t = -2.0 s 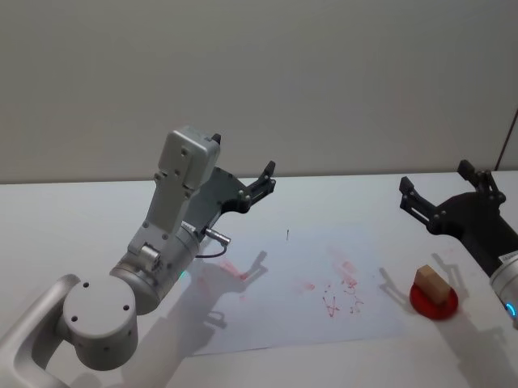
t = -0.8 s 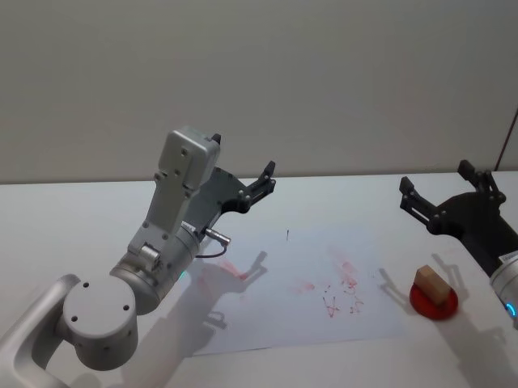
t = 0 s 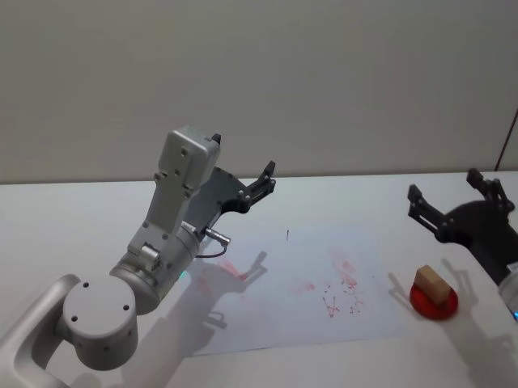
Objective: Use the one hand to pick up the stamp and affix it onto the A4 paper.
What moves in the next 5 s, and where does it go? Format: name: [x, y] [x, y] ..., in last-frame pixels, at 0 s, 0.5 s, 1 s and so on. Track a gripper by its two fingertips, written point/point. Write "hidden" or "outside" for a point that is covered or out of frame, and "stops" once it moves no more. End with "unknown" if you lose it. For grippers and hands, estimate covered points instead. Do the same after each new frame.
wooden block stamp: [432, 285] [432, 285] [432, 285] [432, 285] [432, 285] [431, 286] [427, 284] [412, 264] [370, 240] [322, 250] [300, 277]
robot's right gripper: [412, 193]/[468, 177] [436, 241]/[492, 227] [423, 282]/[473, 264] [408, 297]/[455, 275] [404, 299]/[447, 276] [411, 294]/[436, 281] [419, 291]/[429, 286] [407, 270]/[417, 263] [365, 244]/[374, 236] [313, 256]/[321, 247] [293, 285]/[299, 277]

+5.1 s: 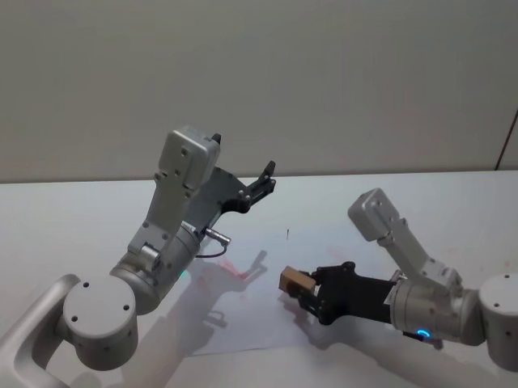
wooden block stamp: [297, 283] [295, 299] [295, 303] [301, 287] [331, 254] [377, 244] [420, 260] [464, 276] [469, 279] [452, 279] [438, 287]
robot's right gripper: [292, 290]/[298, 281] [291, 307]/[297, 299] [291, 317]/[297, 308] [294, 304]/[300, 295] [322, 257]/[329, 248] [381, 245]/[391, 238] [454, 271]/[466, 266] [475, 291]/[487, 286] [462, 282]/[473, 276] [442, 285]/[453, 279] [432, 287]/[445, 280]

